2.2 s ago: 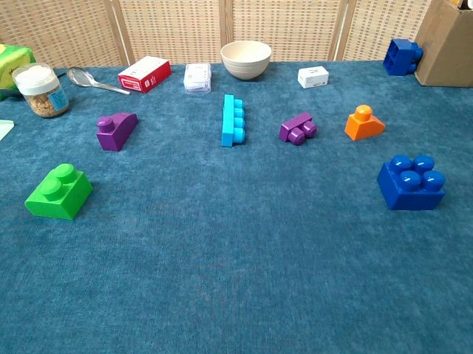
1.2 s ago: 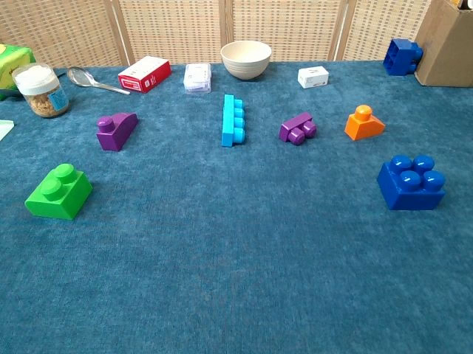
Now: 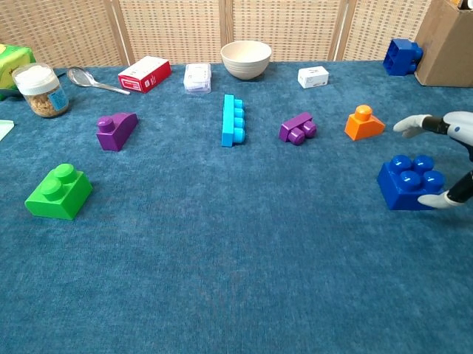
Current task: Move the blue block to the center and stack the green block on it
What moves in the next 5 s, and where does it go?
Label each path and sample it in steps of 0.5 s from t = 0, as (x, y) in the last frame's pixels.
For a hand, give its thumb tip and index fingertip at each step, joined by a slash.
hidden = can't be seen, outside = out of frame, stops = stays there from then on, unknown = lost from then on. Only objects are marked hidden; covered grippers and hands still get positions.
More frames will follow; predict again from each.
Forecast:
blue four-stud block: (411, 183) (411, 183) (410, 183) (400, 178) (343, 167) (272, 167) (226, 167) (204, 171) (199, 175) (196, 179) (196, 179)
right robot hand: (419, 199)/(395, 129) (418, 206)/(394, 144) (413, 204)/(392, 158) (401, 197)/(380, 155) (348, 187)/(322, 145) (280, 186)/(249, 147) (235, 184)/(204, 148) (212, 187)/(183, 152) (209, 188)/(178, 149) (227, 172)/(188, 121) (293, 117)/(262, 61)

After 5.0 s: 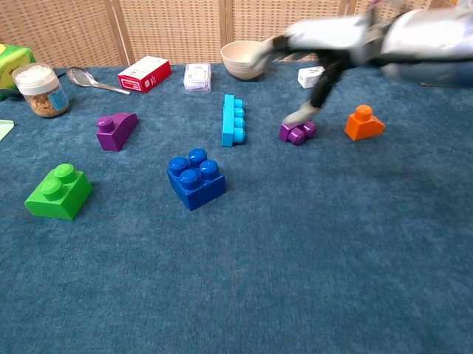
green two-stud block: (59, 192) (59, 192) (59, 192) (59, 192) (59, 192) (59, 192) (59, 192) (59, 182) (70, 148) (91, 113) (142, 127)
left robot hand: outside outside (0, 159)/(4, 102) (0, 181)/(22, 126) (9, 205)/(52, 151) (22, 209)/(69, 157) (37, 211)/(77, 167) (42, 199)/(76, 160) (49, 164)/(88, 126) (65, 129)/(110, 92) (116, 142)/(161, 108)
right robot hand: (285, 122)/(253, 65) (419, 52)/(399, 8) outside outside outside outside outside outside outside outside outside

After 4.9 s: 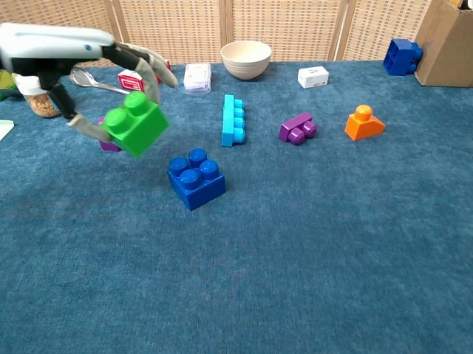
green two-stud block: (135, 124) (167, 141) (184, 145) (189, 152) (190, 153) (192, 156) stops
left robot hand: (109, 139)/(155, 105) (143, 153)/(186, 121) (159, 158)/(204, 127) (165, 163)/(209, 134) (165, 164)/(210, 136) (167, 164)/(218, 132) (166, 157)/(231, 111) (166, 139)/(230, 85) (170, 124)/(216, 81) (201, 125)/(232, 97) (230, 138)/(255, 114)

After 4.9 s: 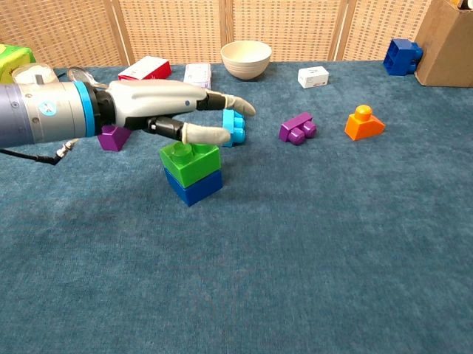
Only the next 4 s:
left robot hand: (229, 136)/(254, 113) (232, 151)/(256, 125) (228, 164)/(253, 133) (228, 168)/(252, 134) (228, 171)/(253, 134) (225, 145)/(251, 113) (154, 69)/(183, 54) (54, 0)/(85, 0) outside

